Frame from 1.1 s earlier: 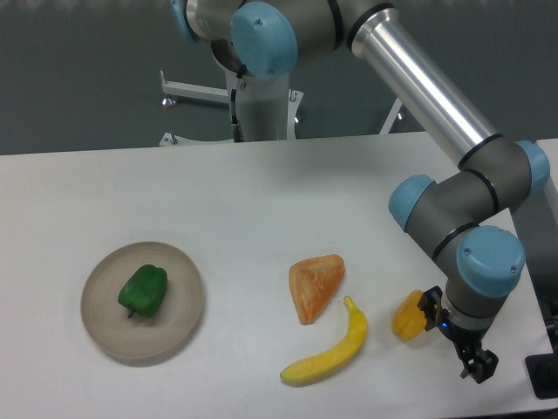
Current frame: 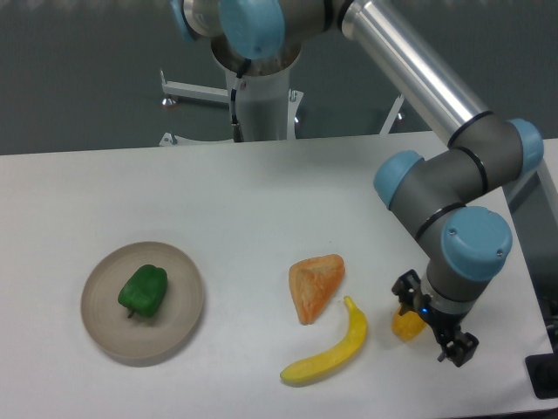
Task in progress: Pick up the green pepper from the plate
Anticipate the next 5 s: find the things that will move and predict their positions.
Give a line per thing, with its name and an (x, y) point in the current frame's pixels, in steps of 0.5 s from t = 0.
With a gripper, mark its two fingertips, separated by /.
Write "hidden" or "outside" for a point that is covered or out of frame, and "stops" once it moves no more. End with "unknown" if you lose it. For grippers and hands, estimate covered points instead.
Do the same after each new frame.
green bell pepper: (143, 291) (143, 291) (143, 291) (143, 291) (143, 291) (143, 291) (143, 291) (143, 291) (142, 292) (144, 291) (182, 284)
gripper: (449, 356)/(412, 313) (387, 328)/(342, 296) (284, 301)/(235, 281) (210, 295)/(162, 281) (182, 289)/(136, 274) (175, 293)/(128, 277) (168, 296)/(122, 279) (166, 294)/(121, 277) (158, 293)/(130, 282) (153, 293)/(133, 285) (187, 286)/(168, 275)

